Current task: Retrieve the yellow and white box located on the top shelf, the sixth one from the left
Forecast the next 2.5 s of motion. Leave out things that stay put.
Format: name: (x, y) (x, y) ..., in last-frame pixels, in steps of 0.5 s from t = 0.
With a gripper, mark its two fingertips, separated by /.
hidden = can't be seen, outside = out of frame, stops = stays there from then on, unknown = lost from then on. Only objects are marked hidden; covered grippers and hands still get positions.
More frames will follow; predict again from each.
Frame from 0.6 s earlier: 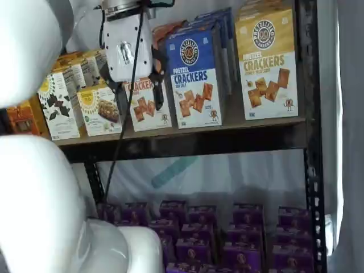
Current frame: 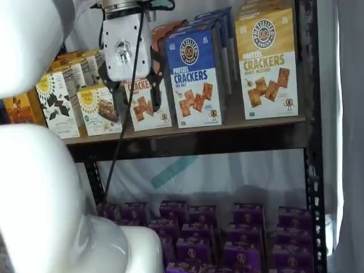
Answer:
white gripper with black fingers: (119, 115)/(156, 111) (126, 116)/(163, 111) (132, 117)/(169, 112) (146, 112)/(183, 106) (165, 104)/(203, 95) (184, 96)/(222, 85)

